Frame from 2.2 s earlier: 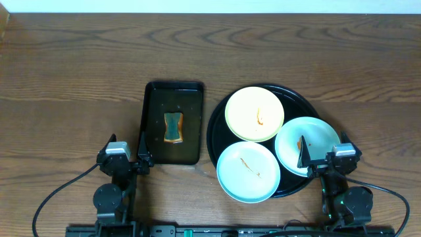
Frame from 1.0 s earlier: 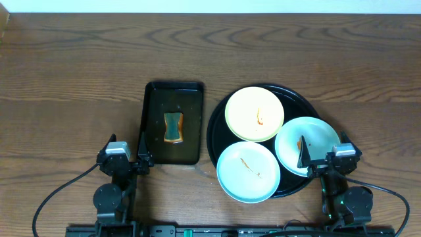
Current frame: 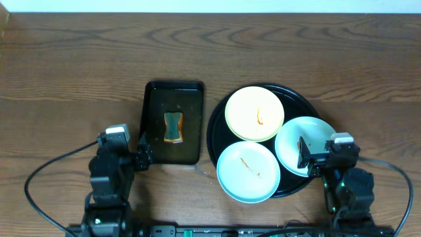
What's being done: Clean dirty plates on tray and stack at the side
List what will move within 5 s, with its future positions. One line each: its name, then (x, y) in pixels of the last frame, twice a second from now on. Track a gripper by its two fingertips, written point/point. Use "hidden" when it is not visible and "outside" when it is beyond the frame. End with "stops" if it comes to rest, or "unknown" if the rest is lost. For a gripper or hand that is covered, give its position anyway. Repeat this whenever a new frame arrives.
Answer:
green and orange sponge: (173, 127) (173, 127) (173, 127) (173, 127) (173, 127) (174, 124) (175, 120) (176, 112) (176, 121) (174, 97) (170, 76)
robot's left gripper: (123, 128)/(150, 127) (129, 126)/(156, 125) (135, 117)/(161, 116) (150, 95)/(172, 94) (172, 116)/(188, 116) (178, 118)/(185, 118) (181, 108)/(182, 108) (183, 104)/(184, 104) (183, 111)/(184, 111) (179, 86)/(180, 86) (174, 65)/(176, 65)
robot's right gripper: (302, 138)/(337, 135) (298, 139)/(332, 136) (291, 127)/(324, 123) (290, 123)/(323, 119) (290, 123)/(323, 119) (290, 123)/(323, 119) (290, 122)/(323, 118) (290, 120)/(323, 116) (289, 117)/(322, 113) (285, 96)/(309, 93) (275, 107)/(294, 106)

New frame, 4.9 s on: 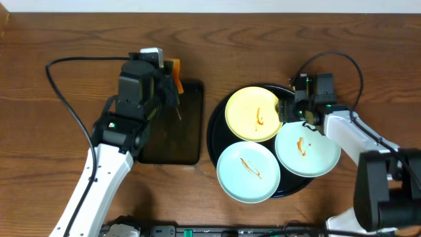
green and orange sponge: (170, 77) (169, 73) (168, 75) (167, 75) (168, 77) (169, 80) (172, 93) (175, 112) (175, 117) (203, 92) (219, 91)
robot's left gripper: (175, 67)/(177, 67) (172, 63)/(174, 63) (171, 66)/(172, 66) (170, 66)/(172, 66) (170, 66)/(172, 66) (173, 70)/(174, 70) (177, 81)/(178, 81) (180, 103)/(182, 103) (180, 106)/(181, 106) (202, 84)/(204, 84) (260, 88)/(261, 89)
robot's right gripper: (277, 107)/(296, 105) (269, 107)/(289, 105) (267, 106)/(286, 105) (271, 107)/(282, 107) (273, 108)/(280, 108) (278, 110)/(278, 110) stops

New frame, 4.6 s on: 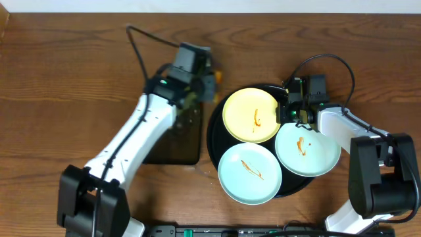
green and orange sponge: (210, 86) (221, 92) (231, 99) (241, 105) (218, 105) (196, 105) (173, 105) stops
yellow plate: (251, 115) (251, 115) (251, 115) (251, 115) (256, 113) (261, 111) (266, 109) (264, 120) (265, 122) (267, 121) (263, 112)
robot's left gripper: (216, 77)/(217, 77) (266, 96)/(267, 96) (269, 117)/(270, 117) (249, 99)/(250, 99) (207, 91)/(208, 91) (177, 90)/(178, 90) stops
robot's right gripper: (278, 110)/(278, 110) (278, 110)/(278, 110) (278, 111)/(278, 111) (278, 111)/(278, 111) (279, 109)/(279, 109) (293, 98)/(293, 98) (296, 103)/(296, 103) (295, 116)/(295, 116) (295, 117)/(295, 117) (298, 114)/(298, 114) (300, 102)/(300, 102)

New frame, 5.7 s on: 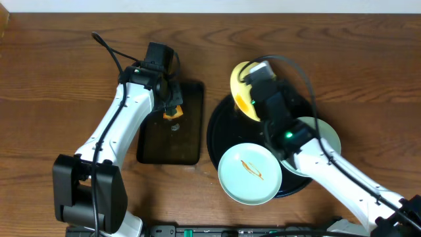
green and orange sponge: (172, 107) (172, 107) (172, 107) (172, 107) (172, 107) (172, 107) (172, 109) (173, 108) (184, 108) (235, 108) (269, 118)
yellow plate: (253, 91) (254, 87) (283, 91) (339, 99) (358, 112) (360, 115) stops
light blue plate: (308, 147) (308, 147) (308, 147) (308, 147) (308, 147) (308, 147) (308, 143) (303, 124) (282, 115) (271, 120) (266, 122)
robot's left gripper: (177, 92)/(178, 92) (177, 92)/(178, 92) (177, 92)/(178, 92) (177, 92)/(178, 92) (177, 92)/(178, 92) (177, 92)/(178, 92) (176, 94)/(178, 94) (176, 94)/(178, 94) (185, 90)/(186, 90) (250, 94)/(251, 94) (281, 117)/(282, 118)
robot's right gripper: (276, 78)/(276, 78) (274, 75)/(274, 75) (312, 85)/(312, 85) (371, 108)/(371, 108) (390, 122)/(392, 125) (343, 132)/(351, 140) (332, 147)/(339, 153) (332, 133)/(332, 133) (307, 127)/(307, 127) (295, 128)/(295, 128) (294, 130)/(294, 130)

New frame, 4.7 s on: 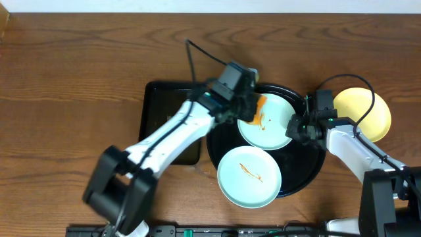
green and orange sponge: (255, 109) (278, 125) (266, 121) (248, 114) (206, 103) (178, 108) stops
light blue plate: (266, 122) (266, 122) (266, 122) (265, 123) (264, 118) (274, 103) (270, 99) (267, 94) (277, 99) (319, 101) (364, 103)
robot's left gripper: (264, 103)/(265, 103) (287, 120)/(288, 121) (273, 114)/(274, 115) (257, 106)/(258, 107) (214, 94)/(215, 94) (185, 96)/(186, 96) stops
robot's right gripper: (294, 130)/(294, 130) (294, 131)/(294, 131) (294, 131)/(294, 131) (293, 132)/(293, 132) (293, 123)/(293, 123) (305, 98)/(305, 98) (296, 88)/(296, 88) (289, 82)/(289, 82) (302, 90)/(302, 90) (349, 103)/(349, 103) (395, 117)/(399, 122)

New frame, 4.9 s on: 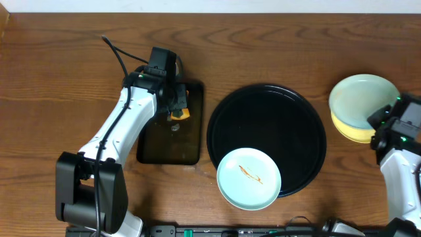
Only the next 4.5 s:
green and orange sponge: (180, 107) (179, 116) (179, 125) (182, 118) (182, 131) (182, 114) (182, 118) (182, 123) (224, 107) (259, 122)
light blue plate: (364, 101) (365, 108) (365, 115) stops
light blue plate: (249, 179) (249, 179) (249, 179) (249, 179) (249, 179) (249, 179) (248, 159) (247, 138) (255, 140) (257, 141)
robot's left gripper: (185, 94)/(186, 94) (185, 95)/(186, 95) (184, 115)/(186, 115) (187, 109)/(189, 109) (186, 122)/(188, 122) (187, 104)/(188, 104) (187, 113)/(188, 113) (187, 113)/(188, 113) (226, 94)/(228, 94) (270, 119)/(271, 119)
robot's right gripper: (391, 119)/(391, 119) (351, 113)/(360, 122) (288, 144)/(299, 146) (276, 164)/(288, 165) (277, 177)/(287, 179) (276, 177)/(285, 179) (272, 178)/(277, 180) (276, 140)/(276, 140) (285, 144)/(285, 144) (284, 143)/(284, 143)

